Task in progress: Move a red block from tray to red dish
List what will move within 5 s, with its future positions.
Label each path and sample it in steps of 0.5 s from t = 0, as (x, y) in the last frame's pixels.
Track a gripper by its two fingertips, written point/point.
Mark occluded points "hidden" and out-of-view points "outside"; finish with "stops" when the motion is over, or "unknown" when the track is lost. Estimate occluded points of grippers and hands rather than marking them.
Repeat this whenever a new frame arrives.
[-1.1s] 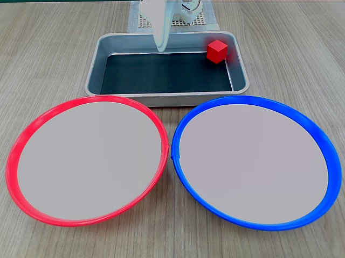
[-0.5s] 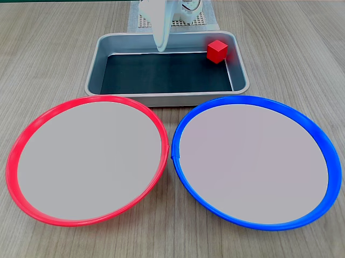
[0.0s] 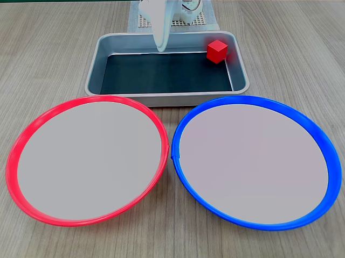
red block: (217, 52) (217, 52) (217, 52) (217, 52) (210, 51) (168, 66) (104, 116) (116, 176) (111, 175) stops
white robot gripper: (160, 51)/(162, 51) (175, 41)/(180, 43) (194, 28)/(210, 35) (197, 40)/(220, 51) (198, 44)/(219, 54) (162, 61)/(178, 71) (97, 109)/(115, 118) (100, 141)/(119, 144) (119, 61)/(121, 62) (151, 55)/(153, 55) (151, 51)/(153, 51)

